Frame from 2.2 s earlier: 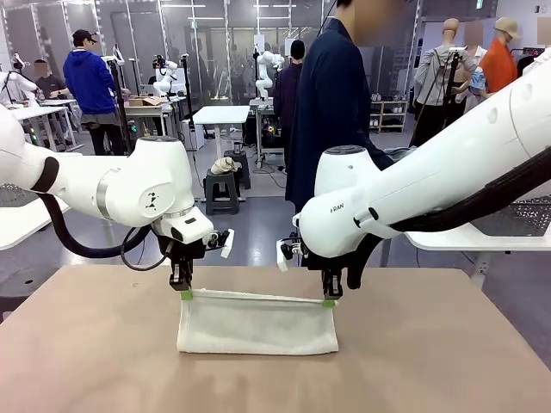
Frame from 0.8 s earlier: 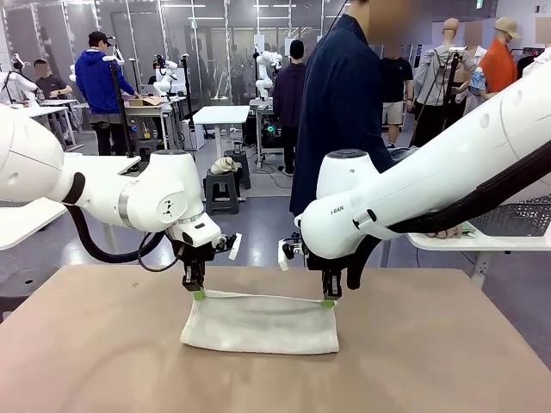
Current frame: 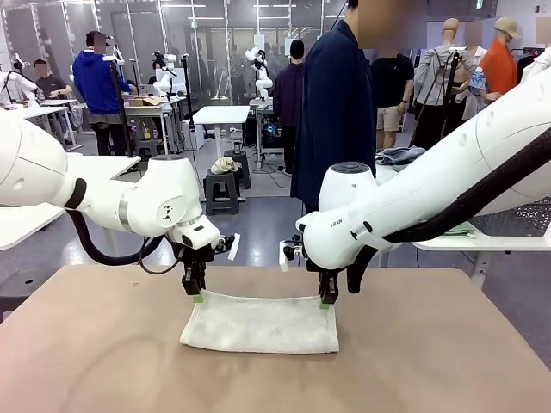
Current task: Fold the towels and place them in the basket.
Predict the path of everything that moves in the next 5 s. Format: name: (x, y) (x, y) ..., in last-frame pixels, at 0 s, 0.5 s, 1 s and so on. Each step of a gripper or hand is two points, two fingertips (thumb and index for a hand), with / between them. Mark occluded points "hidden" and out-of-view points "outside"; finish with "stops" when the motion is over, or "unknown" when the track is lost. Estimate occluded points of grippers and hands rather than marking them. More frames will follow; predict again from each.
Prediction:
robot's left gripper: (199, 304)/(203, 290) (194, 283)/(198, 267) (172, 257)/(179, 242) (129, 245)/(138, 229) (94, 248)/(107, 233) (85, 250)/(99, 235) stops
robot's right gripper: (323, 291)/(324, 308) (321, 271)/(322, 290) (333, 255)/(331, 275) (335, 260)/(333, 280) (336, 259)/(334, 280) (336, 259)/(333, 280) (340, 259)/(319, 272) (341, 269)/(307, 271) (343, 272)/(308, 271) (342, 272)/(307, 271) (349, 288)/(317, 284)

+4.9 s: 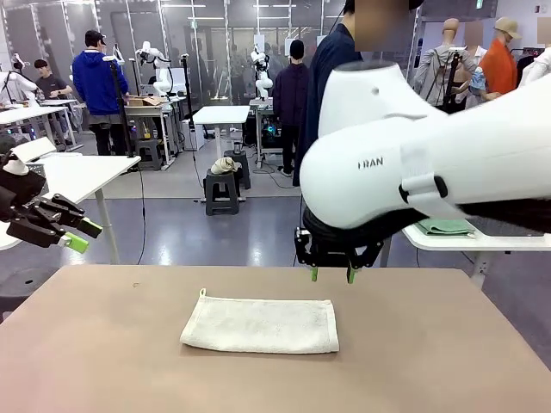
white towel: (261, 325) (261, 325) (261, 325) (261, 325) (261, 325) (261, 325) (261, 325) (262, 326) (270, 325) (279, 323) (275, 320)
light blue towel: hidden hidden (437, 148) (428, 159) (435, 155) (439, 152) (427, 161) (403, 187) (400, 184) (403, 185) (406, 189)
hand on the left: outside outside (449, 116)/(455, 120) (432, 139)/(437, 144) (448, 126)/(453, 131) (456, 120)/(461, 125) (430, 143)/(434, 149) (398, 167)/(396, 176) (421, 164)/(423, 172) (436, 173)/(439, 181) (437, 178)/(440, 187)
hand on the right: outside outside (425, 107)/(431, 112) (411, 125)/(415, 130) (424, 116)/(428, 121) (430, 112)/(435, 117) (413, 125)/(418, 130) outside outside outside outside
robot's right gripper: (348, 281)/(315, 278) (353, 310)/(324, 305) (354, 324)/(327, 320) (349, 323)/(324, 319) (341, 328)/(320, 323) (339, 331)/(321, 327) (332, 330)/(325, 329) (328, 329)/(326, 329) (335, 325)/(333, 325) (346, 315)/(344, 315) (337, 295)/(335, 295)

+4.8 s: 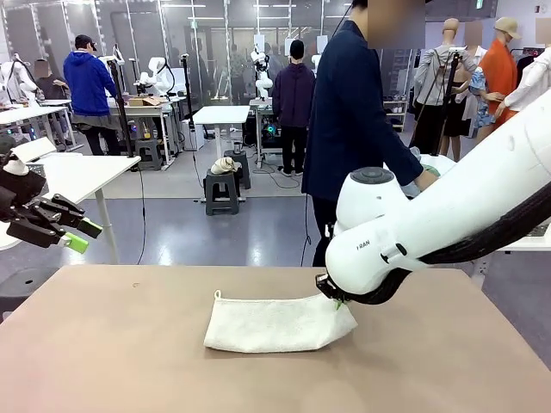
white towel: (279, 323) (270, 317) (257, 320) (250, 322) stops
light blue towel: (406, 189) hidden hidden hidden hidden hidden hidden hidden hidden hidden (421, 196)
robot's right gripper: (342, 308)/(340, 308) (322, 280)/(320, 280) (288, 281)/(286, 281) (246, 297)/(244, 297) (232, 302)/(230, 302) (229, 306)/(223, 305) (232, 306)/(212, 304) (231, 303)/(209, 300) (263, 285)/(237, 284) (293, 268)/(267, 264) (292, 270)/(266, 266)

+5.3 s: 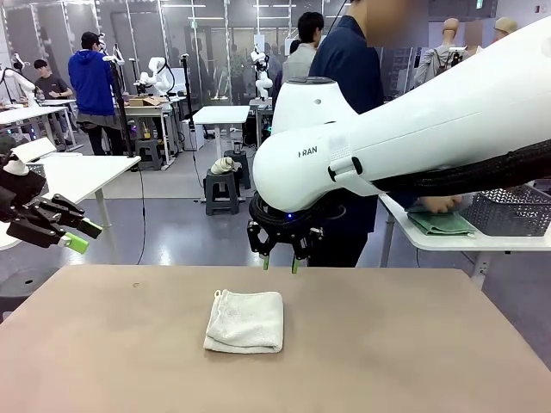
light blue towel: hidden hidden hidden hidden hidden (405, 157) (405, 157) (405, 157) (405, 157) (406, 145) (400, 146)
light blue towel: (436, 202) (439, 211) (443, 215) (443, 215) (443, 215) (443, 215) (443, 215) hidden hidden hidden hidden
hand on the left: (457, 198)/(453, 206) (454, 211)/(460, 222) (399, 222)/(400, 231) (332, 231)/(322, 242) outside outside outside (360, 199)/(356, 210) (339, 198)/(335, 209) (365, 184)/(363, 195) (388, 161)/(388, 170)
hand on the right: outside outside outside outside outside (384, 145)/(392, 151) (386, 145)/(393, 149) (406, 152)/(416, 151) (405, 157)/(415, 156) (407, 128)/(414, 130) (403, 117)/(409, 119)
robot's right gripper: (292, 269)/(266, 265) (292, 269)/(266, 265) (292, 269)/(266, 265) (291, 283)/(266, 278) (290, 305)/(267, 300) (290, 315)/(268, 310) (290, 321)/(267, 316) (290, 323)/(269, 318) (281, 323)/(271, 321) (277, 323)/(273, 322) (276, 322)/(274, 322)

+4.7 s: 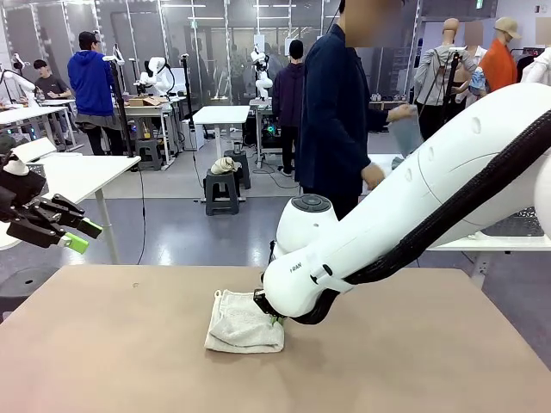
white towel: (246, 322) (252, 320) (289, 312) (366, 295) (418, 286) (428, 289) stops
light blue towel: (406, 136) (396, 153) (388, 164) (385, 163) (380, 158) (362, 157) (312, 170) (272, 182) (275, 191) (282, 203) (286, 215)
hand on the left: (382, 176)/(381, 186) (391, 151)/(393, 159) (401, 138)/(405, 144) (398, 140)/(402, 145) (368, 142)/(370, 149) (345, 145)/(346, 151) (296, 147)/(297, 155) (257, 151)/(259, 158) (265, 156)/(265, 164) (266, 163)/(267, 171) (257, 169)/(257, 177)
hand on the right: (410, 108)/(414, 113) (398, 122)/(406, 123) (393, 130)/(401, 130) (397, 125)/(403, 127) (399, 122)/(404, 128) (385, 121)/(389, 127) (338, 131)/(336, 139) (299, 141)/(291, 151) (294, 154)/(287, 161) (303, 158)/(299, 169) (303, 161)/(306, 173)
robot's right gripper: (276, 323)/(274, 322) (276, 322)/(274, 322) (310, 299)/(308, 299) (400, 286)/(398, 286) (444, 278)/(442, 278) (459, 283)/(446, 281) (468, 267)/(442, 266) (482, 211)/(449, 209) (514, 186)/(473, 185) stops

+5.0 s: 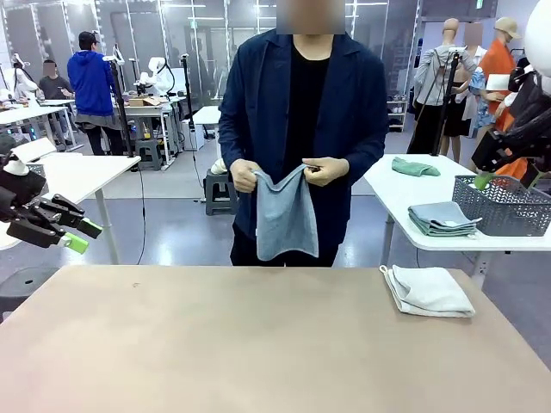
light blue towel: (286, 215) (255, 219) (262, 244) (238, 337) (240, 357) stops
hand on the left: (257, 169)/(257, 177) (209, 163)/(210, 176) (179, 188)/(180, 200) (176, 255)/(164, 268) (188, 304)/(176, 311) (225, 287)/(220, 299) (279, 256)/(277, 269) (326, 229)/(320, 242) (327, 235)/(315, 249) outside (380, 248)/(370, 259)
hand on the right: (303, 161)/(306, 173) (313, 180)/(307, 189) (331, 187)/(328, 200) (320, 252)/(320, 268) (309, 300)/(314, 305) (317, 263)/(325, 271) (324, 229)/(331, 237) (326, 212)/(331, 217) outside outside outside
robot's left gripper: (85, 249)/(99, 235) (85, 249)/(99, 235) (85, 249)/(99, 235) (85, 249)/(99, 235) (85, 249)/(99, 235) (85, 249)/(99, 235) (92, 245)/(106, 230) (144, 239)/(153, 225) (163, 266)/(169, 251) (153, 298)/(159, 280) (140, 326)/(151, 303)
robot's right gripper: (517, 188)/(476, 186) (517, 188)/(476, 186) (517, 188)/(476, 186) (517, 188)/(476, 186) (517, 188)/(476, 186) (517, 188)/(476, 186) (500, 183)/(462, 185) (405, 191)/(383, 205) (328, 246)/(325, 269) (315, 290)/(322, 316) (317, 303)/(324, 329)

